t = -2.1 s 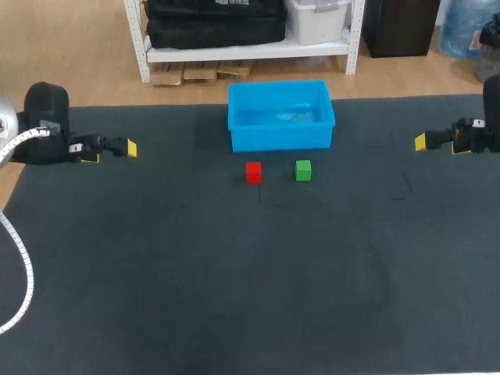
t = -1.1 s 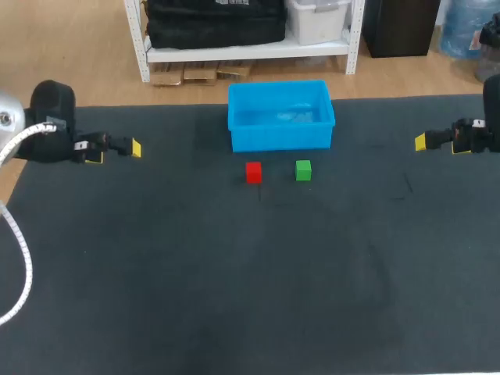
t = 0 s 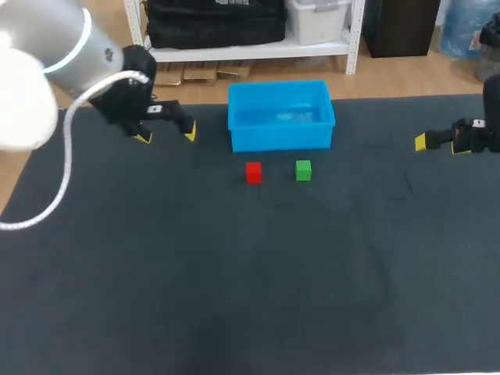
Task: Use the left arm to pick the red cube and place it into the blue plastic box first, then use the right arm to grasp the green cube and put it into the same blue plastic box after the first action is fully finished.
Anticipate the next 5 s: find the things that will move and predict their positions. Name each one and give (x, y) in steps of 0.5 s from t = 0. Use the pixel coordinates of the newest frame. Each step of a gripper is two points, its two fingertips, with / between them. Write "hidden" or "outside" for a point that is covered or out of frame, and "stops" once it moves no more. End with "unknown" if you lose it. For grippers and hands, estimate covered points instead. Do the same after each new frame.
robot's left gripper: (149, 139)/(189, 138) (163, 137)/(206, 137) (182, 137)/(224, 137) (200, 139)/(242, 140) (211, 142)/(254, 141) (217, 148)/(259, 147) (221, 162)/(263, 162) (226, 167)/(267, 167) (226, 170)/(267, 170) (228, 173)/(268, 173) (226, 177)/(266, 177)

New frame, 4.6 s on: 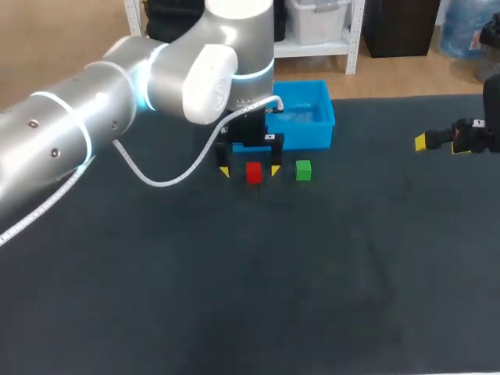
red cube: (254, 173) (254, 173) (252, 173) (249, 168) (250, 158) (248, 145) (246, 127) (245, 111) (247, 97) (254, 85) (259, 79)
robot's left gripper: (228, 174)/(268, 174) (226, 178)/(266, 178) (233, 179)/(260, 179) (241, 176)/(254, 176) (242, 165)/(256, 166) (239, 152)/(253, 153) (238, 135)/(253, 135) (237, 117)/(252, 117) (240, 104)/(255, 104) (248, 92)/(263, 92) (253, 86)/(267, 86)

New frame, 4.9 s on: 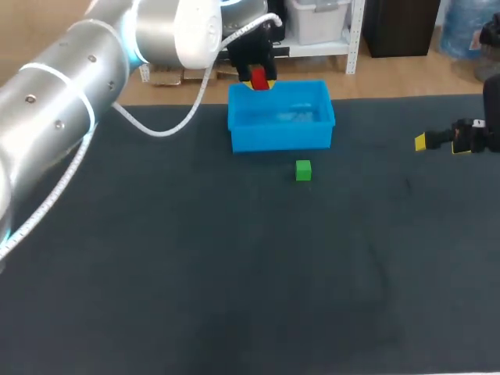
red cube: (259, 79) (258, 78) (254, 82) (255, 91) (270, 122) stops
robot's left gripper: (253, 87)/(267, 86) (251, 86)/(265, 85) (247, 89)/(261, 88) (249, 98)/(262, 98) (239, 93)/(273, 93) (235, 90)/(274, 92) (224, 90)/(263, 93) (222, 82)/(258, 86) (212, 79)/(247, 85) (199, 90)/(231, 100) (181, 104)/(212, 114)

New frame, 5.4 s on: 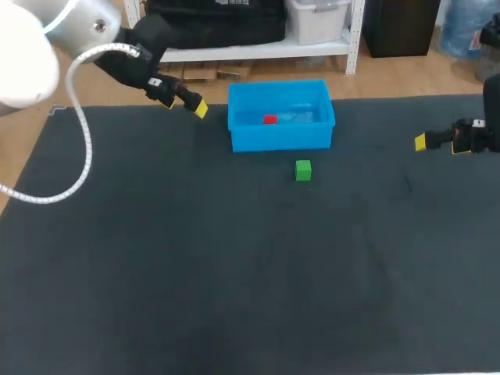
robot's left gripper: (172, 105)/(201, 114) (172, 114)/(199, 124) stops
robot's right gripper: (418, 147)/(453, 150) (418, 147)/(453, 150) (418, 147)/(453, 150) (415, 147)/(450, 150) (380, 143)/(417, 146) (357, 137)/(397, 138) (340, 134)/(383, 133) (320, 131)/(363, 128) (299, 131)/(342, 128) (288, 132)/(331, 130) (286, 138)/(329, 137)

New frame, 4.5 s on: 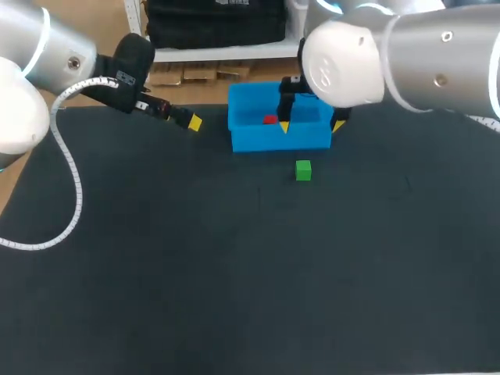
green cube: (303, 170) (303, 170) (303, 170) (303, 170) (303, 170) (303, 170) (303, 170) (303, 170) (303, 171) (304, 165) (307, 152)
robot's right gripper: (288, 132)/(331, 130) (286, 138)/(329, 137) (286, 150)/(328, 147) (285, 159)/(327, 156) (285, 168)/(327, 165) (282, 174)/(323, 170) (282, 175)/(322, 171) (281, 177)/(320, 173) (290, 175)/(313, 174) (297, 170)/(310, 169) (300, 153)/(314, 152)

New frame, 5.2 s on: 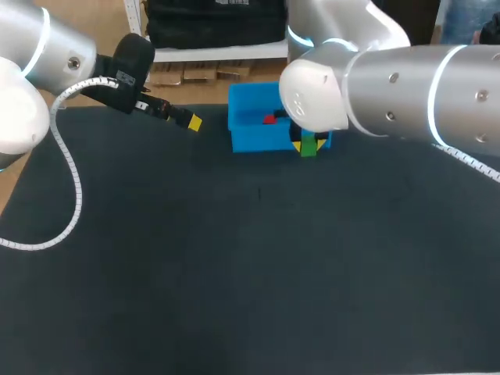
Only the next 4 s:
green cube: (309, 146) (315, 131) (320, 115) (324, 101) (324, 92) (320, 81) (317, 80) (314, 79) (312, 79)
robot's right gripper: (301, 150)/(315, 149) (307, 140)/(321, 139) (311, 118)/(326, 117) (316, 105)/(330, 103) (315, 97)/(330, 95) (311, 83)/(325, 81) (307, 75)/(320, 75) (304, 79)/(317, 79) (302, 87)/(314, 87)

